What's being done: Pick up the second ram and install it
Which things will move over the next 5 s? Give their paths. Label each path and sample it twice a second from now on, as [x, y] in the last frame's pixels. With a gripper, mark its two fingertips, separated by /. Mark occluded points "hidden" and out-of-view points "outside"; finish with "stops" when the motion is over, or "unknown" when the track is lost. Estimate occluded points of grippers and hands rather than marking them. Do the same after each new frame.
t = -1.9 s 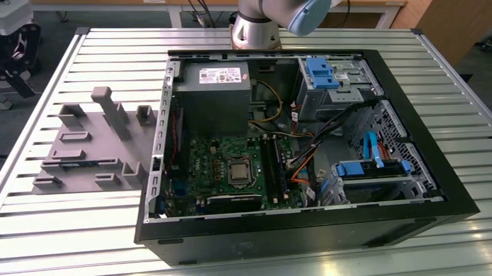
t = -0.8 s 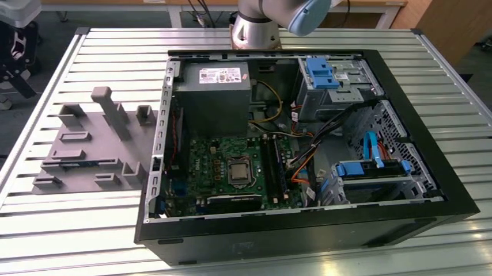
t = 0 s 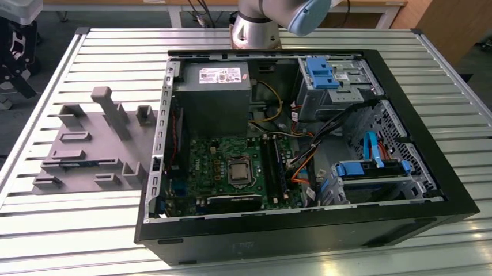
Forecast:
gripper: [34, 106]/[34, 106] [34, 106]/[34, 106] [35, 107]/[34, 107] [35, 108]/[35, 108] [35, 108]/[35, 109] [36, 109]/[36, 110] [37, 110]/[36, 111] [39, 113]/[39, 113] [43, 116]/[42, 117] [47, 118]/[44, 123] [50, 121]/[46, 128]

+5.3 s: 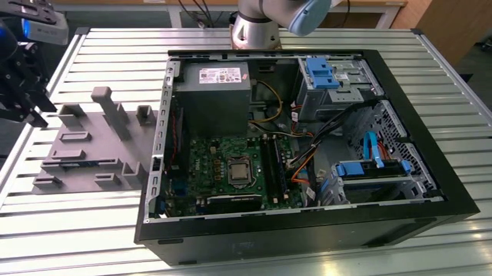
gripper: [53, 122]/[47, 133] [56, 125]/[49, 139] [57, 126]/[50, 140] [57, 126]/[50, 140] [57, 126]/[50, 140] [59, 129]/[52, 142] [62, 132]/[55, 146] [64, 136]/[57, 150] [66, 140]/[60, 154] [68, 144]/[62, 158] [70, 148]/[64, 161]

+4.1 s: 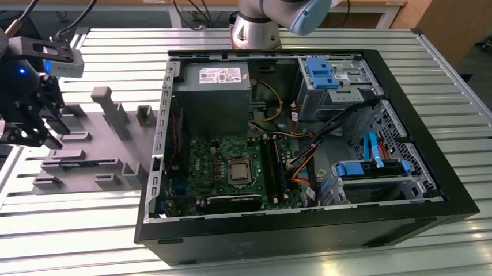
gripper: [67, 141]/[60, 155] [69, 145]/[62, 159] [71, 148]/[65, 162] [71, 149]/[65, 162] [71, 150]/[65, 163] [71, 152]/[66, 166] [73, 154]/[67, 168] stops

